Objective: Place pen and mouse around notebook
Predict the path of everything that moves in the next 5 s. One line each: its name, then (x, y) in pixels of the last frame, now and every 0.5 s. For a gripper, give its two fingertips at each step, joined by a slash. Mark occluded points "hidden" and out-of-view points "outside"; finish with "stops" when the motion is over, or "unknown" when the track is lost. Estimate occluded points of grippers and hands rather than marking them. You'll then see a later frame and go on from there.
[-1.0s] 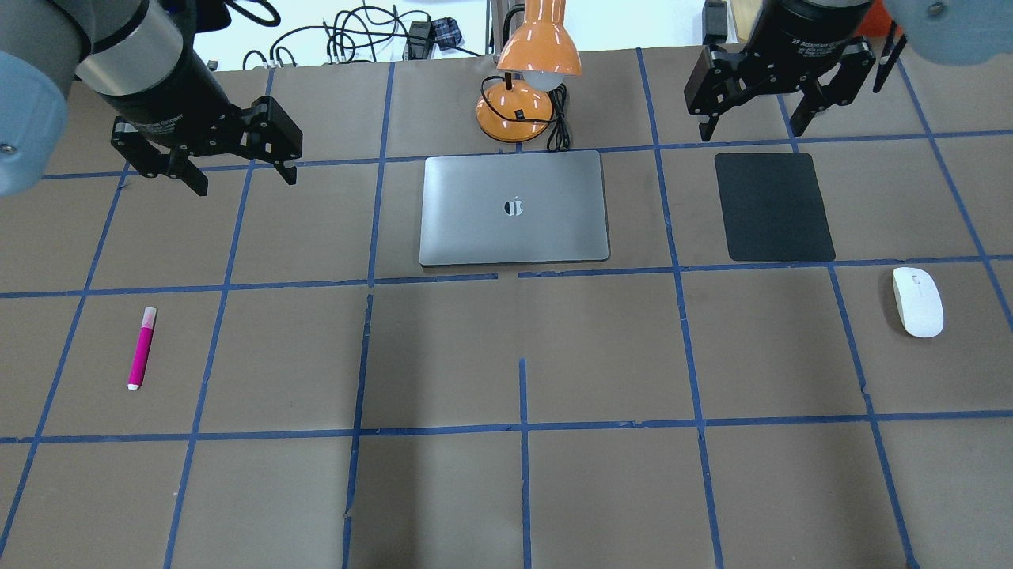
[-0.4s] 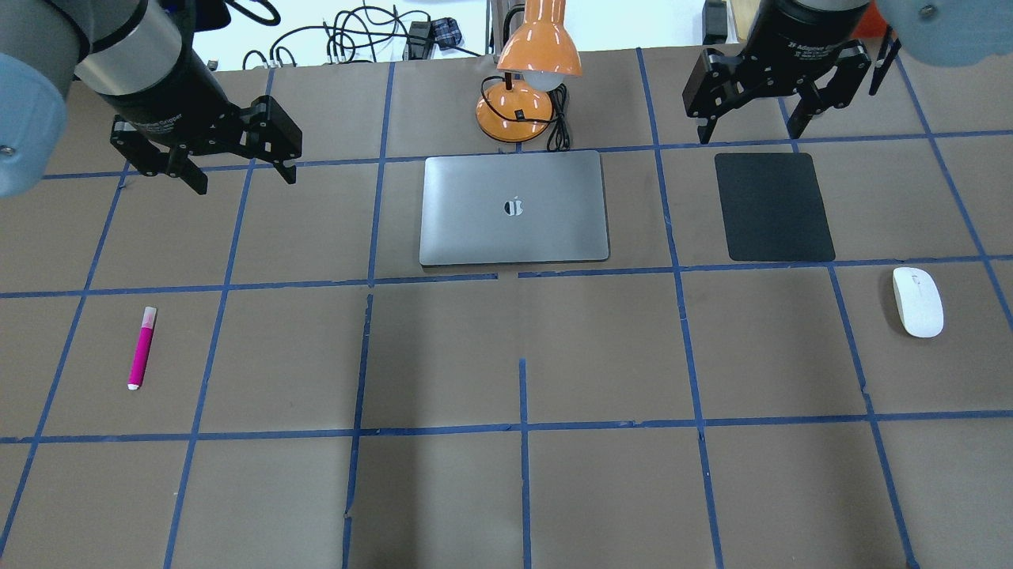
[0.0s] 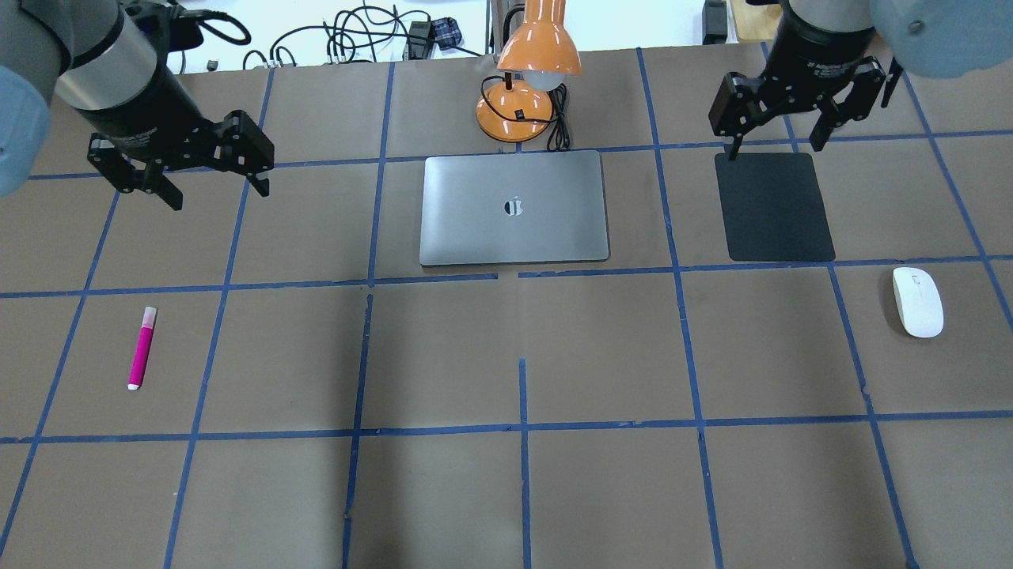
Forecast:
pink pen: (142, 348) (142, 348) (142, 348) (142, 348) (142, 347) (142, 342) (202, 302) (340, 278) (461, 295) (510, 319) (518, 331)
white computer mouse: (918, 302) (918, 302) (918, 302) (918, 302) (919, 302) (922, 301) (904, 255) (841, 206) (793, 191) (777, 195) (774, 196)
robot's left gripper: (184, 205)/(263, 193) (121, 274)/(186, 267) (108, 332)/(164, 333) (120, 341)/(170, 342) (140, 341)/(158, 341) (144, 338)/(155, 338) (190, 297)/(201, 293) (326, 270)/(335, 261) (457, 297)/(461, 287) (507, 330)/(509, 321) (504, 339)/(513, 306)
robot's right gripper: (733, 156)/(812, 149) (863, 214)/(934, 208) (902, 289)/(966, 288) (897, 310)/(956, 310) (889, 312)/(946, 312) (896, 306)/(940, 306) (889, 269)/(929, 268) (810, 193)/(848, 193) (764, 194)/(798, 195) (749, 192)/(800, 195) (749, 168)/(805, 168)

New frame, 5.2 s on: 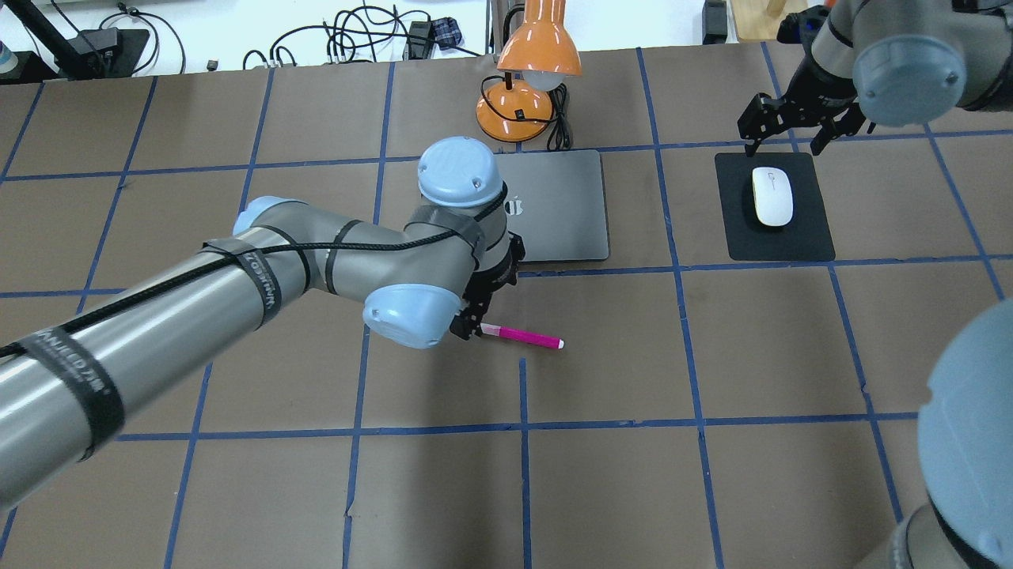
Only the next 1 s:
robot's left gripper: (481, 329)/(507, 288) (379, 279)/(441, 248) (292, 218)/(372, 200)
robot's right gripper: (749, 155)/(809, 154) (746, 134)/(824, 128) (701, 120)/(783, 118)

